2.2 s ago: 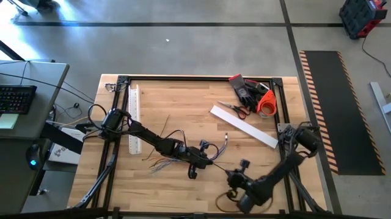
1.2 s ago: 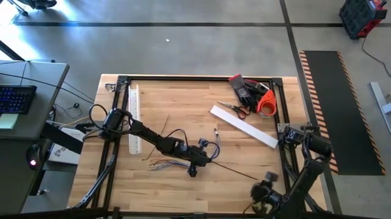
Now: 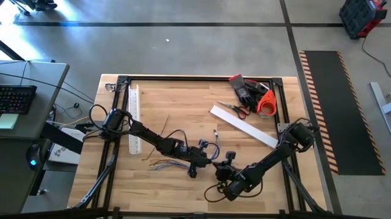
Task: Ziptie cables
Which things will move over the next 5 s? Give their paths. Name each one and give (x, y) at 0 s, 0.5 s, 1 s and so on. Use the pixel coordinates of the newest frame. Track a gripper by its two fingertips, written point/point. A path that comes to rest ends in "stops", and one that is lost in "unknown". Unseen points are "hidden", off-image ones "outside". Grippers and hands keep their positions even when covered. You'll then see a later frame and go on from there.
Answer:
black zip tie: (159, 139) (159, 139) (159, 139) (159, 139) (159, 139) (159, 139) (158, 140) (159, 141) (160, 143) (163, 141) (173, 141)
robot's left gripper: (211, 162)/(211, 162) (211, 162)/(211, 162) (212, 157)/(212, 160) (205, 158)/(205, 161) (178, 148)/(179, 152) (145, 161)/(146, 166) (143, 159)/(144, 163) (147, 163)/(147, 163) (160, 164)/(160, 164) (162, 163)/(163, 165) (161, 162)/(161, 163)
robot's right gripper: (214, 163)/(214, 163) (220, 167)/(220, 167) (224, 168)/(226, 163) (222, 173)/(225, 165) (213, 183)/(213, 174) (212, 183)/(213, 174) stops

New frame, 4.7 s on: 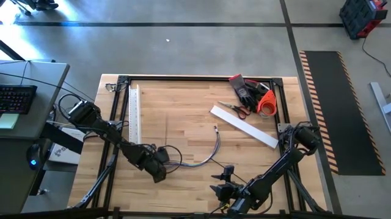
black zip tie: (229, 171) (228, 172) (228, 172) (228, 172) (228, 172) (228, 172) (228, 172) (227, 173) (225, 173) (223, 176) (227, 180)
black zip tie: (166, 140) (177, 142) (186, 152) (189, 161) (189, 168) (189, 176) (188, 179) (187, 178) (185, 176) (182, 174) (182, 173)
robot's left gripper: (162, 164)/(163, 166) (163, 160)/(163, 160) (174, 169)/(174, 169) (165, 192)/(165, 192) (161, 216)/(161, 216) (168, 197)/(168, 197) (165, 200)/(165, 200) (161, 204)/(161, 204) (159, 207)/(159, 207) (159, 204)/(159, 204) (165, 198)/(165, 198)
robot's right gripper: (210, 185)/(211, 176) (210, 185)/(211, 176) (211, 185)/(212, 177) (213, 185)/(214, 176) (213, 184)/(214, 176) (212, 184)/(214, 175) (208, 179)/(207, 171) (203, 166)/(201, 160) (196, 161)/(196, 160) (195, 161)/(195, 161) (200, 167)/(200, 167)

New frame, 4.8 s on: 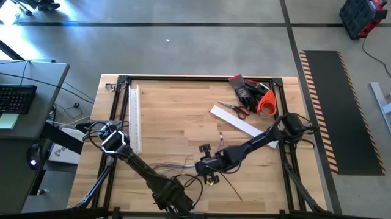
black zip tie: (227, 180) (228, 179) (230, 179) (231, 177) (233, 174) stops
black zip tie: (181, 175) (183, 170) (185, 166) (188, 163) (192, 163) (192, 163) (192, 163) (192, 163) (191, 163) (186, 163) (184, 161)
robot's left gripper: (160, 202)/(160, 202) (174, 194)/(174, 194) (181, 188)/(181, 188) (183, 182)/(185, 186) (175, 171)/(178, 177) (178, 169)/(179, 171) (184, 162)/(185, 164) (192, 148)/(193, 149) (189, 148)/(190, 150) (183, 149)/(184, 150) (179, 158)/(179, 160)
robot's right gripper: (199, 166)/(199, 166) (197, 166)/(197, 166) (202, 166)/(201, 159) (213, 162)/(212, 156) (214, 159)/(214, 154) (197, 191)/(196, 185) (193, 191)/(191, 185) (192, 188)/(192, 188) (192, 188)/(192, 188) (187, 186)/(187, 186) (185, 185)/(185, 185)

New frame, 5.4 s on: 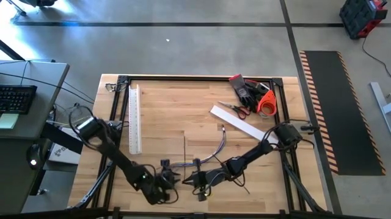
robot's left gripper: (181, 175)/(181, 179) (184, 174)/(185, 180) (187, 174)/(188, 179) (189, 179)/(189, 179) stops
robot's right gripper: (182, 182)/(182, 182) (182, 181)/(182, 181) (182, 182)/(182, 182) (184, 181)/(184, 180) (187, 180)/(187, 176) (186, 175)/(186, 175) (188, 182)/(188, 182) (191, 182)/(191, 182) (188, 182)/(188, 176) (187, 179)/(187, 179) (189, 181)/(189, 181)

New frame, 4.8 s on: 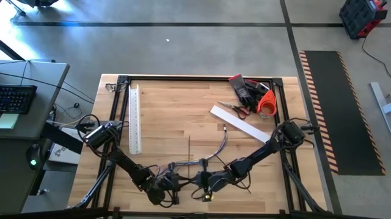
robot's right gripper: (189, 181)/(189, 181) (193, 177)/(193, 177) (190, 148)/(192, 144) (187, 145)/(189, 142) (186, 143)/(189, 138) (185, 143)/(187, 139) (186, 141)/(186, 141) (185, 141)/(185, 141) (183, 139)/(186, 133) (185, 146)/(186, 140) (185, 150)/(185, 144)

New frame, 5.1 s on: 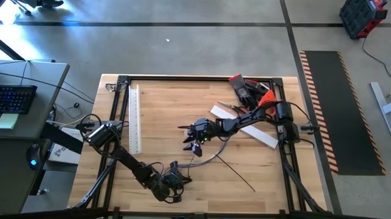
robot's right gripper: (183, 149)/(184, 143) (183, 143)/(184, 136) (185, 142)/(187, 137) (181, 143)/(184, 137) (184, 141)/(185, 140) (184, 143)/(184, 143) (186, 146)/(186, 146) (183, 138)/(184, 134) (186, 149)/(187, 146) (186, 158)/(186, 154) (181, 132)/(183, 128)

